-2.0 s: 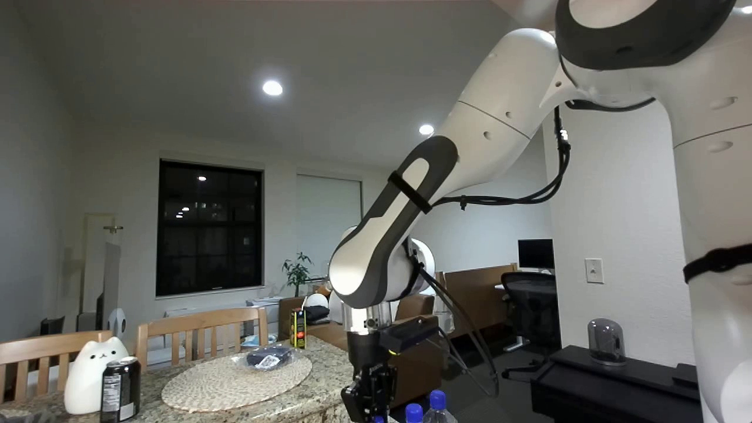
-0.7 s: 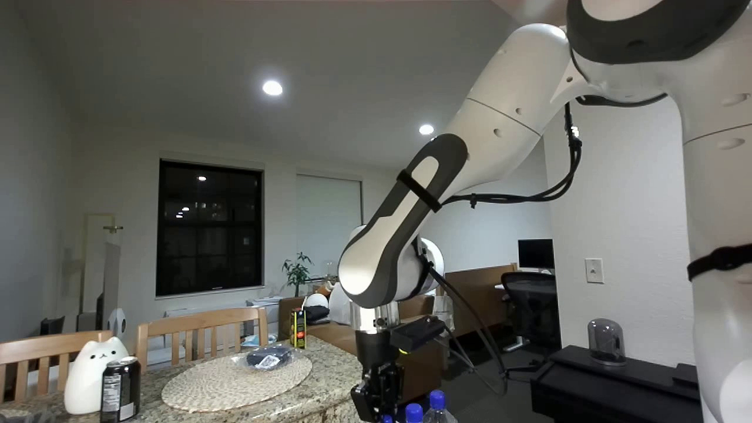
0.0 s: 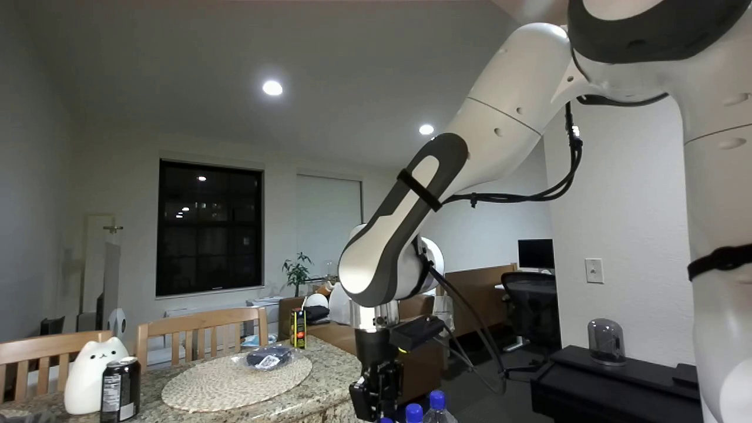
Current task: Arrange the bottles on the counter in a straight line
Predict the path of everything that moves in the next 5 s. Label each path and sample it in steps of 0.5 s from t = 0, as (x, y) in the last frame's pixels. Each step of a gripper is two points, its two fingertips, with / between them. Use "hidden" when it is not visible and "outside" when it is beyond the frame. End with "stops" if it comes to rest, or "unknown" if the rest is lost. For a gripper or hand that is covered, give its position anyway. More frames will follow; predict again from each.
gripper: outside (390, 402)/outside (369, 386)/(341, 409) (340, 418)/outside outside outside outside outside outside outside outside

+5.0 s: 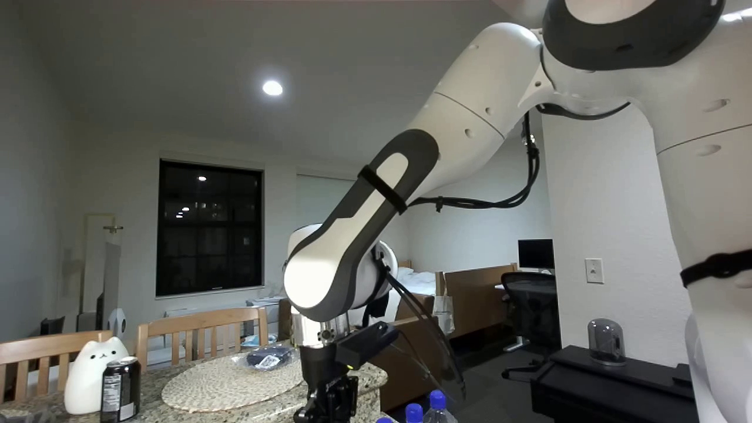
gripper: outside outside outside (351, 419)/outside (312, 380)/(276, 405) (255, 421)/outside outside outside outside outside outside

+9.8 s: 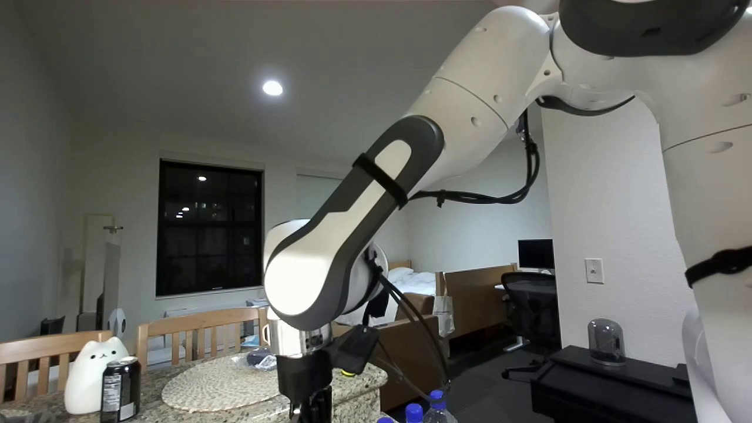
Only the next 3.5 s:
gripper: outside outside outside outside (318, 419)/outside (333, 352)/(306, 375) (357, 325)/(318, 339) (370, 314)/(325, 322)

